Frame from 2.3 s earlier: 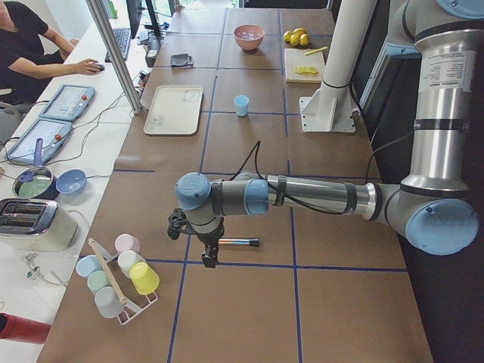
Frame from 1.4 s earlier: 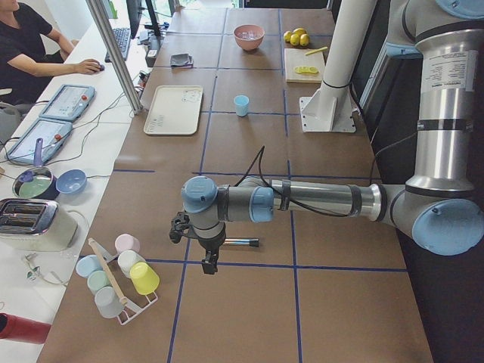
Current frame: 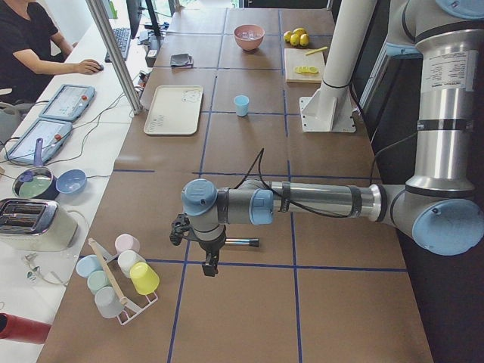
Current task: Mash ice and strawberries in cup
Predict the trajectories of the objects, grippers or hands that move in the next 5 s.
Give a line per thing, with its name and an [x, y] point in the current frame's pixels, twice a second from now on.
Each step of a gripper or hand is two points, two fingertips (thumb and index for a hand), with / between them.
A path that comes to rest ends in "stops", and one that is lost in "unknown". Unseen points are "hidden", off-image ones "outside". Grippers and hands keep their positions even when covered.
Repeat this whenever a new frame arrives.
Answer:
robot's right gripper: [251, 10]/[250, 5] [250, 12]/[251, 7] [252, 21]/[255, 15] [252, 35]/[257, 29] [252, 38]/[258, 33] [252, 39]/[259, 34] [252, 40]/[258, 35] [250, 41]/[256, 36] [251, 41]/[256, 37] [252, 41]/[254, 39] [249, 37]/[251, 36]

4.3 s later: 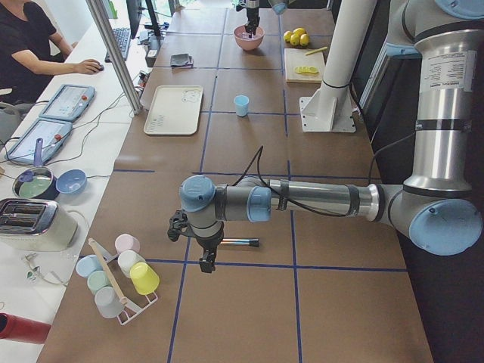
ice cube: [251, 36] [247, 40] [242, 43] [240, 45] hidden hidden hidden hidden hidden hidden hidden
robot's right gripper: [252, 41]/[255, 38] [251, 39]/[254, 38] [242, 39]/[245, 38] [239, 66]/[243, 66] [239, 91]/[243, 91] [241, 96]/[245, 96] [241, 98]/[246, 97] [236, 87]/[245, 86] [236, 54]/[242, 52] [242, 35]/[245, 30] [244, 34]/[243, 28]

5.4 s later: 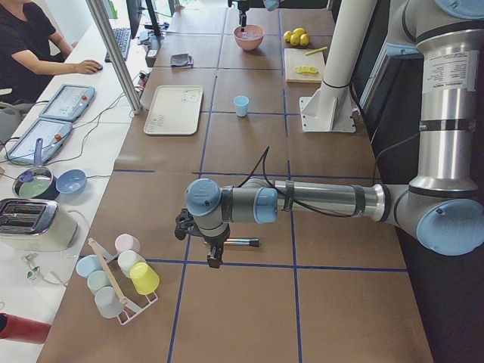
ice cube: [246, 36] [246, 36] [246, 36] [246, 36] [246, 36] [243, 42] [241, 49] [245, 76] hidden hidden hidden
hand on the left: outside outside outside outside outside outside outside [91, 40]/[96, 40] [109, 34]/[116, 31] stops
robot's right gripper: [243, 35]/[242, 28] [244, 37]/[243, 30] [247, 40]/[245, 33] [247, 41]/[245, 35] [246, 40]/[246, 39] [243, 38]/[243, 36] [242, 53]/[242, 52] [248, 80]/[249, 80] [245, 97]/[246, 96] [243, 100]/[246, 97] [242, 96]/[247, 92]

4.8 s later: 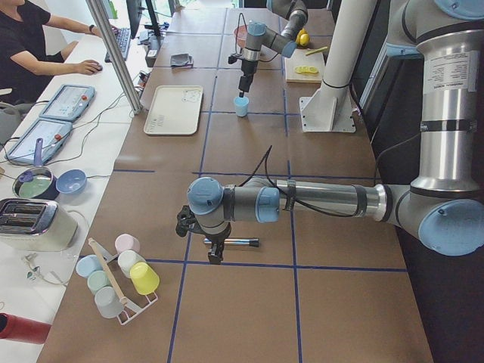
ice cube: hidden hidden [253, 36] [253, 36] [253, 36] [253, 36] [253, 36] [253, 35] [252, 34] [250, 33] [245, 41]
robot's right gripper: [243, 99]/[247, 95] [242, 80]/[247, 76] [244, 48]/[247, 43] [252, 33]/[249, 27] [252, 33]/[249, 26] [252, 35]/[249, 28] [254, 37]/[251, 31] [255, 39]/[252, 33] [254, 39]/[252, 35] [251, 38]/[250, 36] [244, 35]/[243, 34]

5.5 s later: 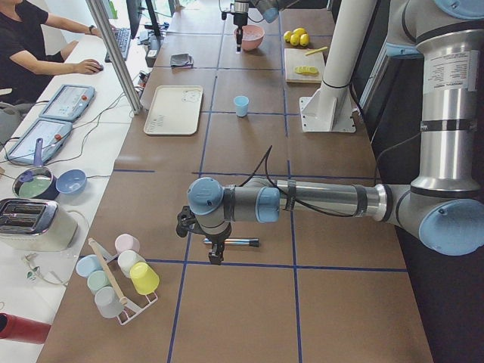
hand on the left: [110, 36]/[117, 33] [94, 38]/[100, 38] [77, 41]/[82, 43] [60, 44]/[65, 48] outside outside outside outside outside outside outside
robot's left gripper: [221, 258]/[227, 232] [219, 255]/[226, 229] [217, 249]/[225, 224] [217, 248]/[224, 223] [215, 241]/[222, 216] [216, 218]/[221, 195] [233, 201]/[235, 182] [239, 198]/[241, 180] [240, 200]/[241, 183] stops
robot's right gripper: [240, 55]/[240, 54] [244, 84]/[245, 83] [245, 95]/[247, 94] [240, 96]/[244, 95] [238, 93]/[245, 91] [238, 64]/[245, 61] [241, 41]/[246, 38] [243, 38]/[247, 35] stops

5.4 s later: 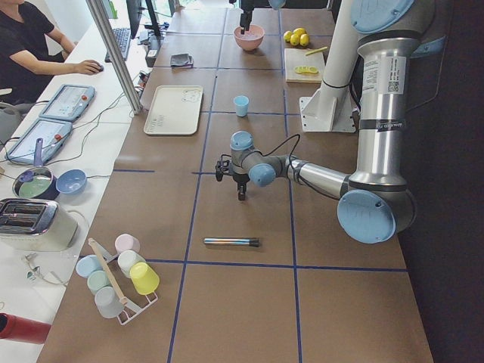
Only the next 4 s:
red strawberry: [241, 194] [244, 163] [246, 132] [251, 106] [249, 96] [244, 95] hidden hidden hidden
robot's left gripper: [242, 200]/[243, 188] [242, 186]/[242, 180] [242, 139]/[242, 133] [254, 103]/[253, 98] [249, 97]/[249, 92] [244, 97]/[243, 92] [243, 99]/[242, 93] [243, 104]/[241, 93] [244, 134]/[245, 123]

